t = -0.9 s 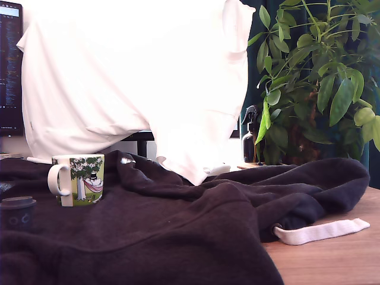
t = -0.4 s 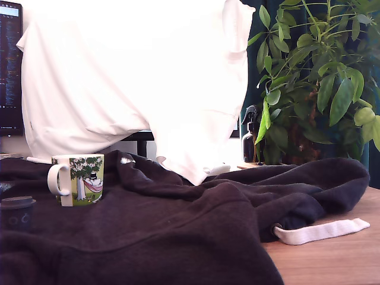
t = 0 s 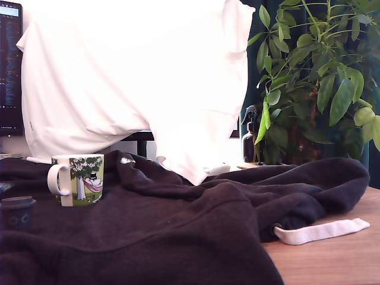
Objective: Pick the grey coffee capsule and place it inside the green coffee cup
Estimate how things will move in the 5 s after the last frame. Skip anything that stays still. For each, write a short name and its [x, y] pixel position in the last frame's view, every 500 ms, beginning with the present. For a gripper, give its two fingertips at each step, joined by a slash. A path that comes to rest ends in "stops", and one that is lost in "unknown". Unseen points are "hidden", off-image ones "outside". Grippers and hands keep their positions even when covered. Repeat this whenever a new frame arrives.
grey coffee capsule: [17, 214] [17, 214] [17, 214] [17, 214] [17, 214] [26, 197] [68, 130] [81, 132] [77, 142] [72, 145] hidden
gripper: outside outside outside/[26, 161] [9, 191]/[41, 186] [23, 216]/[52, 212] [30, 219]/[42, 218] [81, 128]/[91, 126] [100, 143]/[110, 142] [86, 158]/[101, 157] [77, 147]/[106, 143] [58, 72]/[77, 68]

